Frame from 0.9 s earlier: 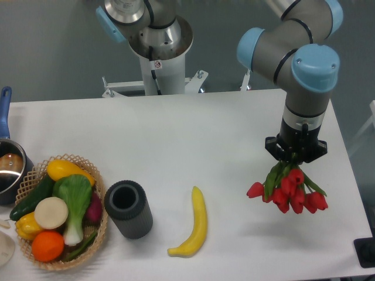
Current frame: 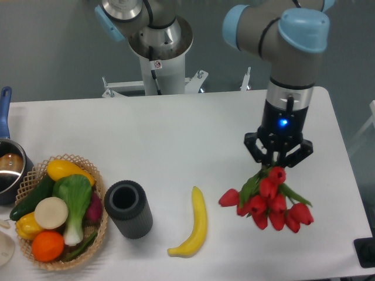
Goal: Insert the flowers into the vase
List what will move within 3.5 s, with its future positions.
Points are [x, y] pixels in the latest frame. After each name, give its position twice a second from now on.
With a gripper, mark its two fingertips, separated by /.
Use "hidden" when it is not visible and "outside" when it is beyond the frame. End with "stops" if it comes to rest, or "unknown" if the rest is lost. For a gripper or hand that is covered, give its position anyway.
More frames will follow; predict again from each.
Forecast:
red tulip bouquet: [269, 196] [193, 212] [110, 202] [73, 206] [73, 214] [86, 220] [94, 214] [111, 203]
gripper: [270, 167]/[281, 168] [204, 176]/[216, 180] [138, 176]/[148, 184] [111, 181]/[120, 190] [110, 190]/[119, 198] [116, 196]/[125, 203] [120, 196]/[129, 203] [113, 181]/[146, 201]

